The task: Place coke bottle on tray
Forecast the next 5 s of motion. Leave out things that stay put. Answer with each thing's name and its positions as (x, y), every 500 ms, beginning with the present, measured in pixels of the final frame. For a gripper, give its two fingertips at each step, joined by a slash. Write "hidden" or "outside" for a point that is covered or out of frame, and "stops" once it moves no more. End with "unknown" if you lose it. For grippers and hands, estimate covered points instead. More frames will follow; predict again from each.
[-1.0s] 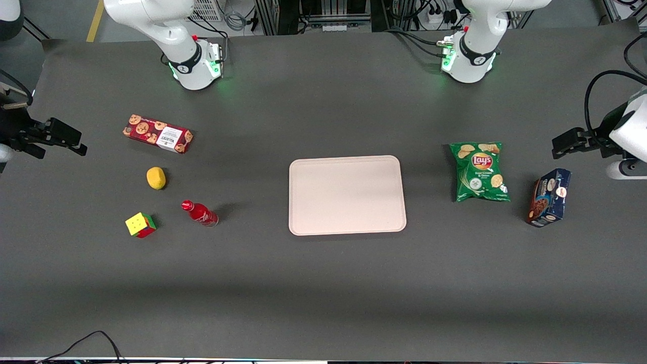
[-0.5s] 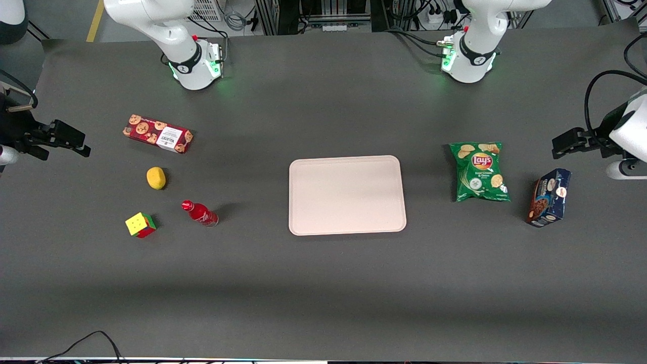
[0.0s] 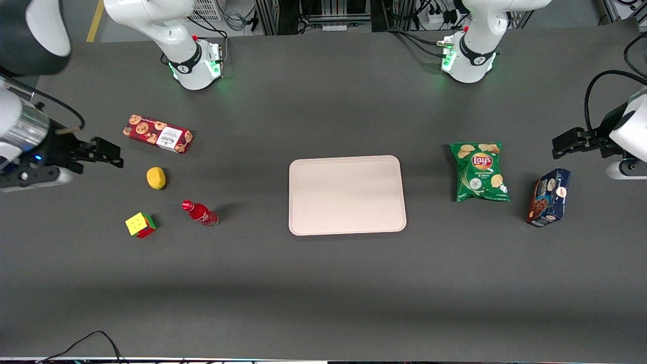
red coke bottle: (200, 213) (200, 213) (200, 213) (200, 213) (200, 213) (200, 213) (200, 214) (186, 195) (193, 162) (267, 160) (283, 174)
gripper: (85, 171)/(122, 165) (139, 199)/(171, 194) (163, 208)/(193, 203) (170, 211)/(199, 206) (175, 211)/(199, 207) (183, 211)/(198, 209) (186, 211)/(197, 210) (165, 190)/(177, 187) (171, 150)/(186, 148) (253, 150)/(267, 149) (292, 182)/(304, 182)

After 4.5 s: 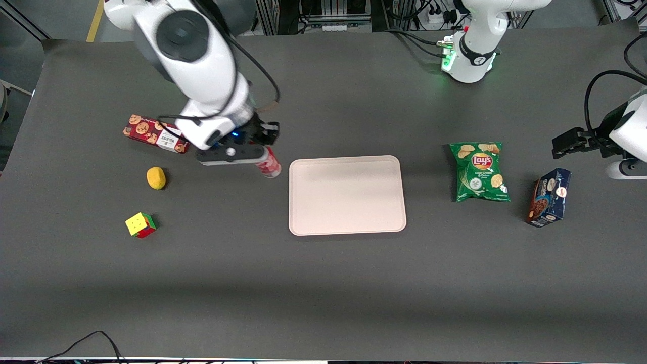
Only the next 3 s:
red coke bottle: (266, 160) (283, 173) (299, 187) stops
gripper: (250, 149)/(264, 148) (291, 181)/(303, 180) (299, 185)/(310, 185) (296, 185)/(307, 185) (291, 186)/(312, 187) (228, 186)/(262, 189) (114, 176)/(149, 176)

